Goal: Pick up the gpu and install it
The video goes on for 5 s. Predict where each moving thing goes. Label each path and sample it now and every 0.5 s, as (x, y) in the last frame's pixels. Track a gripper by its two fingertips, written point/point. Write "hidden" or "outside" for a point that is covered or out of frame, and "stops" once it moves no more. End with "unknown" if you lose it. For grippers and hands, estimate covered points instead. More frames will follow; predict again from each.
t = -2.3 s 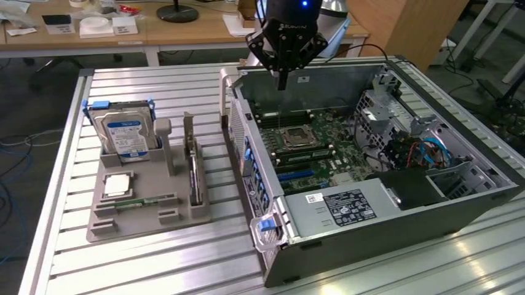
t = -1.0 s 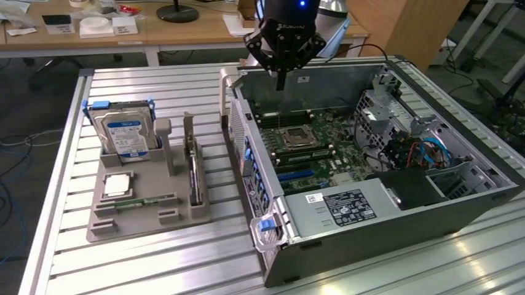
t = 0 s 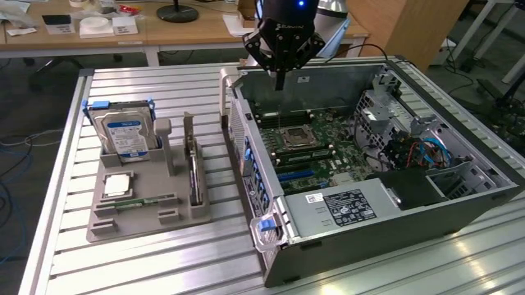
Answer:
gripper: (276, 87)/(276, 87) (276, 87)/(275, 87) (274, 87)/(274, 87) (272, 87)/(272, 87) (271, 87)/(270, 87) (269, 87)/(268, 87) (267, 88)/(267, 88) (265, 88)/(265, 88) (263, 88)/(263, 88) stops

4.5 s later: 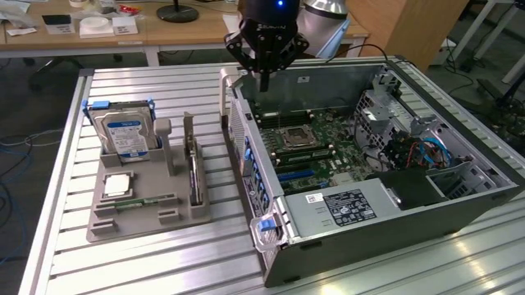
gripper: (262, 88)/(261, 88) (260, 88)/(260, 88) (257, 89)/(257, 89) (254, 89)/(253, 89) (251, 89)/(251, 89) (249, 89)/(249, 89) (248, 89)/(248, 89) (247, 90)/(247, 90) stops

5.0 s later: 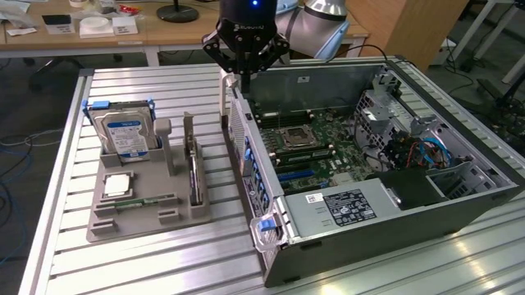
gripper: (244, 90)/(243, 90) (243, 90)/(242, 90) (242, 90)/(242, 90) (241, 90)/(241, 90) (240, 90)/(240, 90) (240, 90)/(240, 90) (236, 91)/(235, 91) (236, 91)/(235, 91) (232, 91)/(232, 91) (227, 92)/(226, 92) (215, 93)/(214, 93)

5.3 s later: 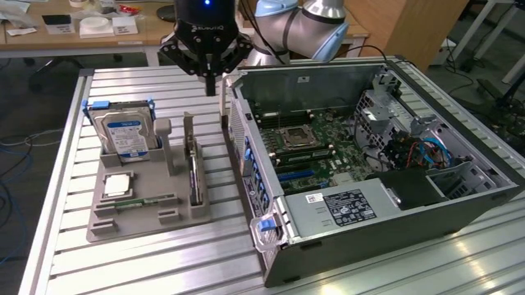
gripper: (211, 93)/(211, 93) (206, 94)/(206, 94) (202, 94)/(201, 94) (197, 94)/(196, 94) (194, 95)/(193, 95) (192, 95)/(192, 95) (191, 96)/(191, 96) (191, 100)/(191, 100) (190, 105)/(190, 105) (189, 111)/(189, 111) (188, 114)/(188, 114)

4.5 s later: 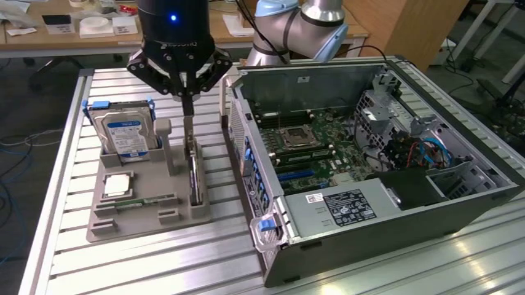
gripper: (189, 111)/(189, 111) (188, 114)/(188, 114) (186, 115)/(185, 115) (186, 114)/(185, 115) (186, 115)/(185, 115) (186, 115)/(185, 115) (190, 114)/(181, 115) (196, 113)/(175, 115) (199, 116)/(173, 118) stops

